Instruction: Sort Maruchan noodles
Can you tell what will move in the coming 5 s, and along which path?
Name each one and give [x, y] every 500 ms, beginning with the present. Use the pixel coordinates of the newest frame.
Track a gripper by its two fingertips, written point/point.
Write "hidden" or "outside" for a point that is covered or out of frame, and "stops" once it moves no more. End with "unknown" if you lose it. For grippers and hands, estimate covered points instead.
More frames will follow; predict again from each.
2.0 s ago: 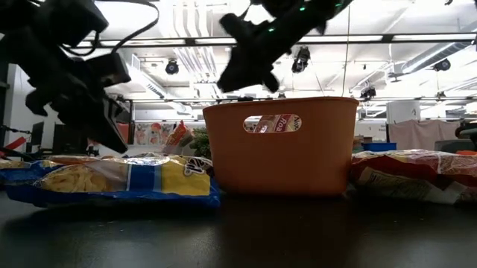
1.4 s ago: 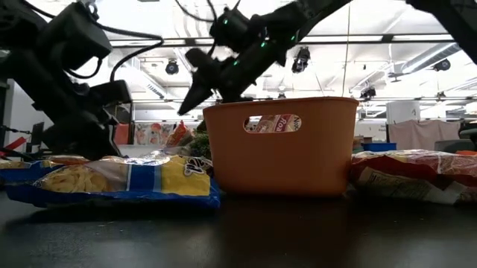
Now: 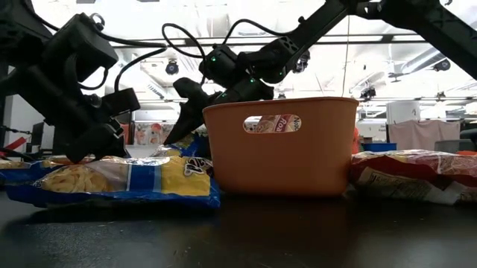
blue and yellow noodle packet: [173, 152] [163, 143] [176, 115] [217, 77] [280, 85] hidden hidden hidden hidden hidden hidden
left gripper: [75, 163]/[128, 159] [119, 140]/[139, 137] [144, 97]/[147, 94] [143, 58]/[145, 53] [148, 39]/[149, 35] [148, 35]/[149, 31] [148, 38]/[149, 34] [151, 43]/[152, 39] [151, 45]/[153, 40] [155, 56]/[157, 51] [155, 72]/[157, 67]
right gripper: [163, 144]/[168, 144] [165, 127]/[169, 128] [181, 96]/[186, 98] [220, 60]/[224, 62] [281, 69]/[286, 71] [311, 111]/[316, 112] [314, 131]/[319, 131] [321, 137]/[327, 138] [313, 136]/[328, 137] [300, 97]/[315, 97] [284, 76]/[295, 79]

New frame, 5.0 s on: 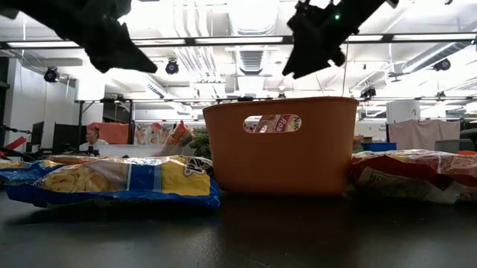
blue and yellow noodle packet: [22, 172] [22, 172] [22, 172] [34, 171] [53, 169] [73, 167] [81, 166] [111, 167] [131, 167] stops
left gripper: [155, 73]/[157, 68] [108, 111]/[111, 107] [61, 150]/[65, 145] [53, 160]/[59, 155] [71, 150]/[80, 144] [89, 141]/[102, 134] [74, 147]/[82, 142] [100, 136]/[105, 132] [119, 134]/[124, 129] [112, 154]/[117, 150] [134, 150]/[138, 147]
right gripper: [283, 74]/[294, 78] [283, 69]/[289, 76] [283, 63]/[285, 74] [282, 59]/[282, 72] [280, 56]/[281, 70] [277, 53]/[279, 68] [273, 57]/[276, 73] [263, 49]/[267, 67] [237, 58]/[244, 75] [210, 89]/[221, 102] [200, 105]/[215, 114]

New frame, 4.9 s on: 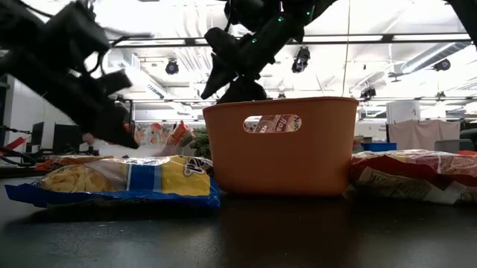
blue and yellow noodle packet: [131, 167] [131, 167] [136, 167] [145, 167] [154, 165] [160, 158] [160, 155] [165, 149] [189, 121] [244, 103] hidden
left gripper: [135, 149]/[139, 146] [133, 153]/[137, 150] [119, 167]/[125, 163] [125, 169]/[131, 165] [130, 170]/[136, 166] [123, 169]/[135, 165] [87, 164]/[130, 160] [115, 149]/[132, 146] [139, 112]/[142, 108] [145, 95]/[148, 91] [146, 96]/[148, 93]
right gripper: [202, 98]/[214, 109] [195, 130]/[218, 136] [181, 146]/[209, 151] [180, 155]/[201, 160] [176, 159]/[191, 164] [167, 147]/[171, 149] [166, 144]/[171, 146] [169, 133]/[174, 135] [193, 100]/[198, 103] [246, 85]/[250, 87] [283, 112]/[288, 113]

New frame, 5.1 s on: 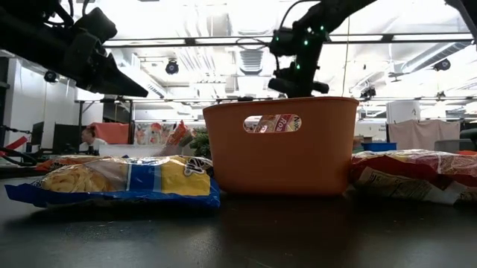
red Maruchan ramen packet: hidden hidden hidden hidden hidden hidden hidden hidden hidden [382, 165] [371, 152]
left gripper: [146, 97]/[148, 93] [146, 102]/[149, 98] [147, 106]/[150, 102] [147, 109]/[151, 104] [149, 105]/[152, 100] [150, 104]/[153, 99] [150, 103]/[153, 99] [152, 99]/[156, 93] [155, 92]/[160, 85] [156, 90]/[160, 84] [158, 85]/[161, 80]
right gripper: [289, 119]/[294, 120] [295, 132]/[300, 132] [294, 137]/[300, 138] [292, 124]/[306, 125] [294, 94]/[307, 95] [321, 104]/[334, 105] [348, 113]/[361, 116] [365, 135]/[387, 139] [368, 155]/[392, 159] [366, 156]/[380, 160] [354, 138]/[362, 140]

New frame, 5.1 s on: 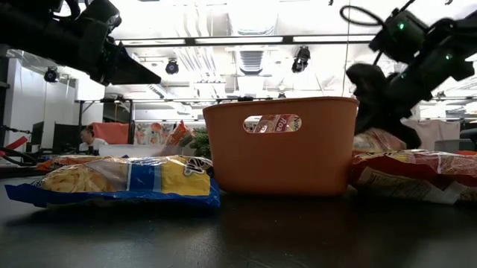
red Maruchan ramen packet: [368, 149] [339, 148] [332, 165] [332, 165] [332, 165] [332, 165] hidden hidden hidden hidden [300, 51]
left gripper: [159, 84]/[161, 79] [162, 76]/[164, 71] [163, 71]/[165, 65] stops
right gripper: [352, 134]/[358, 135] [325, 88]/[329, 92] [334, 100]/[338, 104] [351, 129]/[360, 136] [347, 138]/[362, 149] [343, 148]/[358, 160] [334, 154]/[344, 167] [329, 156]/[335, 165] [318, 143]/[322, 150] [307, 102]/[311, 107] [299, 49]/[303, 52]

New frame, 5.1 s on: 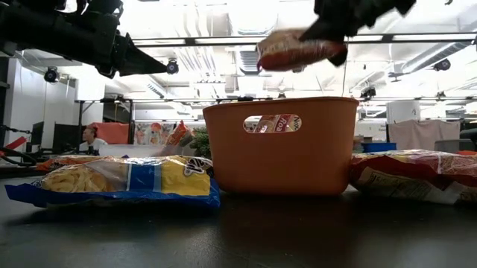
red Maruchan ramen packet: [300, 51] [294, 54] [298, 89] [293, 104] [291, 122] [287, 134] stops
left gripper: [166, 72]/[168, 67] [166, 72]/[168, 67] [167, 74]/[168, 69] [170, 78]/[172, 73] [171, 78]/[172, 73] [171, 77]/[172, 72] [173, 73]/[174, 67] [180, 63]/[182, 55] [208, 66]/[208, 52] [237, 98]/[242, 84] [246, 121]/[252, 106]
right gripper: [297, 39]/[302, 41] [292, 37]/[298, 36] [295, 71]/[293, 62] [289, 87]/[285, 77] [286, 105]/[280, 96] [278, 98]/[268, 91] [273, 69]/[269, 67] [288, 81]/[283, 77] [277, 36]/[279, 27] [283, 11]/[285, 3] [288, 12]/[289, 4]

